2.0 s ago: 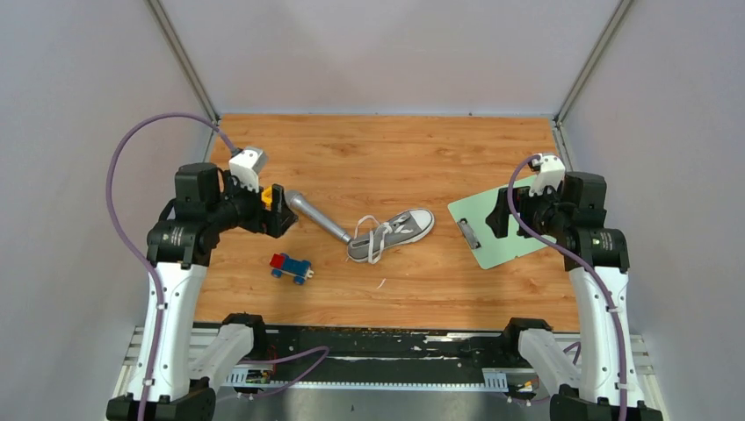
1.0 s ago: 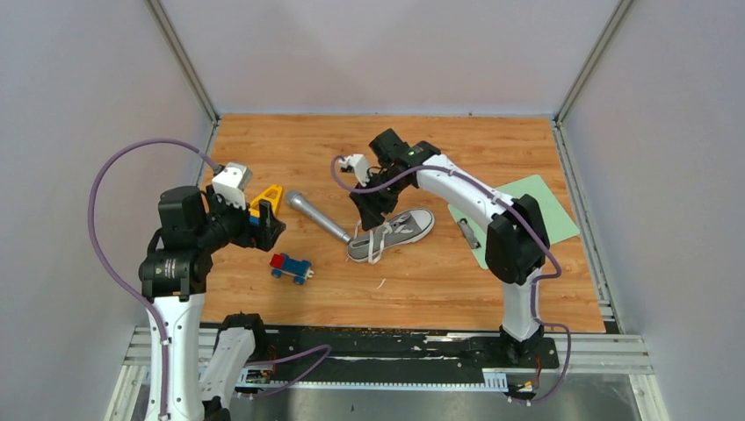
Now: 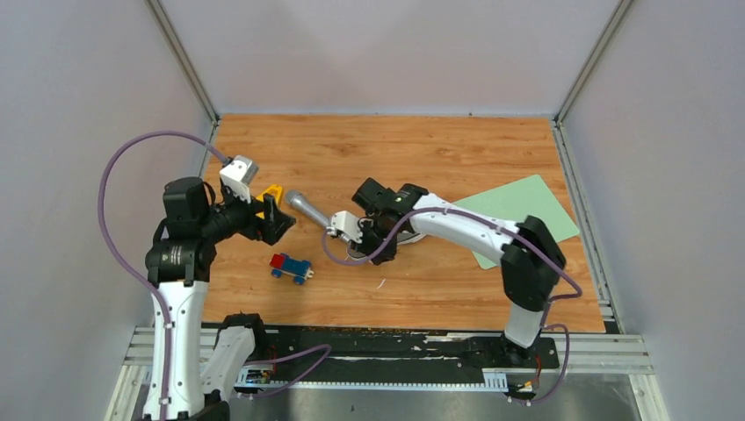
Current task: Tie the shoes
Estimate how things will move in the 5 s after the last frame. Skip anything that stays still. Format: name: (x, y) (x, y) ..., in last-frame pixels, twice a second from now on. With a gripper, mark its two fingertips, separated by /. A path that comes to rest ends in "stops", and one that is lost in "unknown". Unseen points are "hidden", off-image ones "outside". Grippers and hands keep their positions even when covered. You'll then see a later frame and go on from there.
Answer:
grey sneaker with white laces: (391, 236) (391, 236) (391, 236) (396, 248) (405, 257) (413, 262) (407, 252) (407, 251) stops
robot's left gripper: (268, 205)/(294, 217) (292, 209)/(313, 213) (272, 201)/(298, 203) (273, 206)/(299, 209) (292, 213)/(312, 215) (296, 217)/(314, 219) (297, 215)/(316, 218) (279, 197)/(303, 202) (273, 198)/(298, 203) (272, 202)/(297, 207) (262, 202)/(290, 205)
robot's right gripper: (376, 263)/(376, 263) (371, 263)/(371, 244) (346, 258)/(351, 246) (372, 269)/(372, 267) (411, 309)/(410, 308) (414, 295)/(413, 293) (401, 269)/(395, 252) (359, 279)/(354, 264) (394, 292)/(392, 284) (385, 288)/(381, 277) (350, 283)/(348, 269)

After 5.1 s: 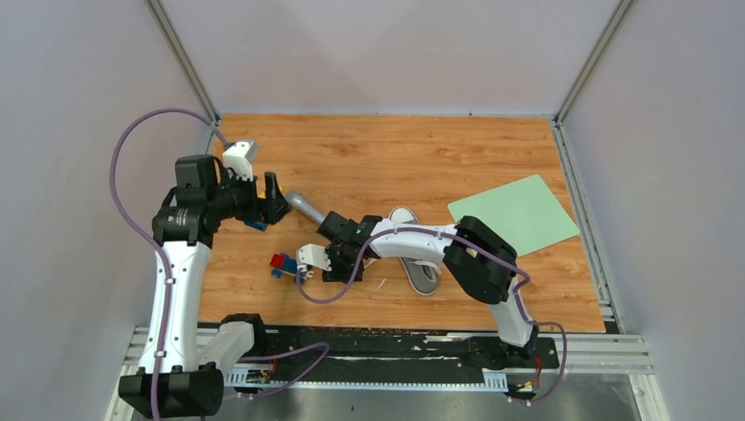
robot's left gripper: (263, 201)/(290, 206) (273, 209)/(297, 215) (336, 169)/(350, 190) (367, 172)/(378, 183) (383, 187)/(390, 194) (391, 183)/(394, 186) (337, 191)/(349, 192) (291, 199)/(306, 197) (290, 201)/(305, 200) (291, 206)/(306, 205) (314, 210)/(328, 211)
robot's right gripper: (348, 282)/(346, 272) (352, 267)/(352, 266) (368, 186)/(369, 185) (377, 179)/(378, 179) (384, 173)/(385, 173) (383, 172)/(383, 172) (390, 213)/(393, 203) (379, 265)/(376, 257) (376, 253)/(372, 246) (367, 236)/(366, 236) (385, 220)/(385, 220)

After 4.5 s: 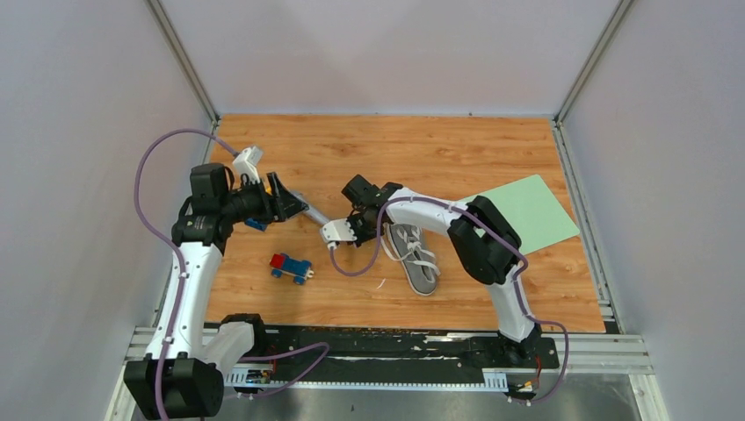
robot's left gripper: (291, 206)/(306, 205) (319, 209)/(333, 211) (368, 182)/(378, 194) (391, 198)/(398, 203) (395, 192)/(398, 193) (392, 196)/(392, 196) (370, 214)/(370, 214) (367, 228)/(367, 228) (366, 225)/(366, 225) (367, 219)/(367, 219) (368, 219)/(368, 219)
robot's right gripper: (367, 237)/(366, 236) (386, 216)/(386, 215) (384, 190)/(384, 190) (388, 182)/(388, 182) (389, 182)/(389, 182) (394, 188)/(400, 188) (434, 256)/(440, 246) (445, 294)/(447, 282) (435, 287)/(436, 277) (412, 253)/(412, 246) (415, 269)/(415, 260)

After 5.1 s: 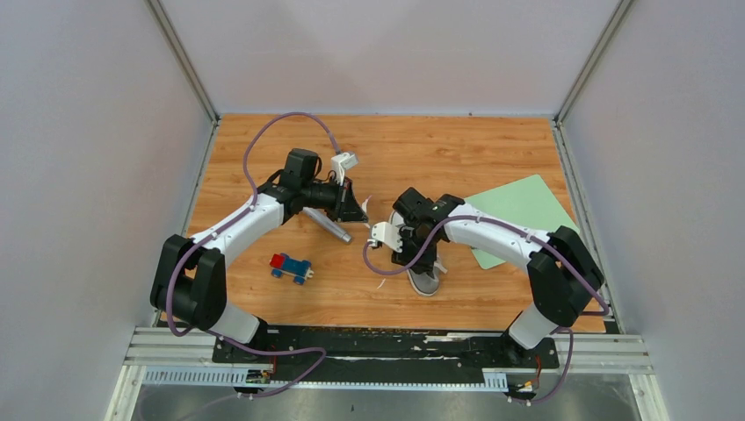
robot's left gripper: (368, 219)/(368, 219) (368, 220)/(368, 220) (368, 202)/(368, 202) (382, 198)/(382, 198) (398, 211)/(398, 211) (412, 220)/(412, 220) (412, 224)/(412, 224) (410, 226)/(411, 228) stops
robot's right gripper: (418, 272)/(418, 263) (417, 270)/(416, 269) (380, 227)/(380, 226) (406, 176)/(406, 175) (397, 189)/(397, 189) (395, 193)/(395, 192) (396, 198)/(396, 197) (395, 197)/(395, 196) (393, 200)/(394, 199) (392, 195)/(392, 195) (394, 195)/(397, 193)

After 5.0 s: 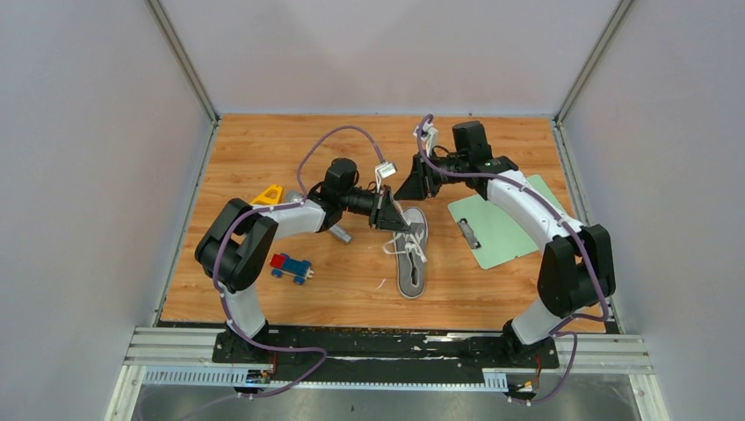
robot's right gripper: (396, 196)/(398, 194) (415, 230)/(416, 218) (408, 232)/(408, 231) (414, 231)/(414, 220) (406, 232)/(406, 230) (413, 234)/(413, 233) (411, 240)/(411, 233) (403, 239)/(404, 227) (405, 239)/(405, 239) (412, 240)/(412, 239) (422, 236)/(422, 235)

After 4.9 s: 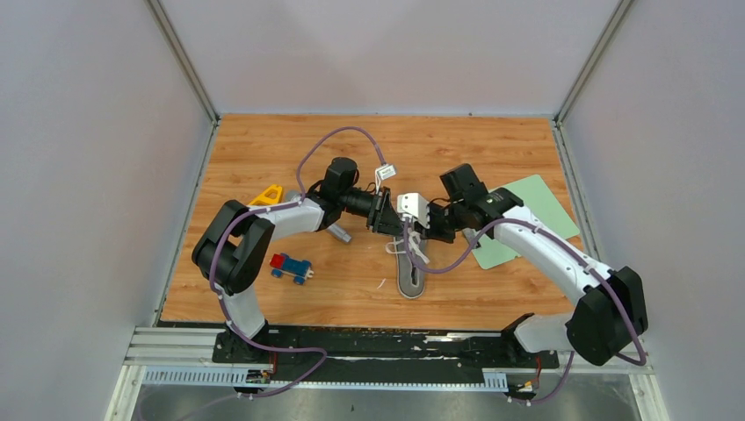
robot's right gripper: (421, 238)/(421, 237) (423, 234)/(423, 233) (412, 256)/(412, 255) (404, 261)/(404, 261) (401, 256)/(401, 255) (408, 250)/(408, 249) (423, 251)/(422, 251) (424, 246)/(423, 245) (433, 244)/(431, 232) (438, 233)/(439, 223) (427, 238)/(428, 228)

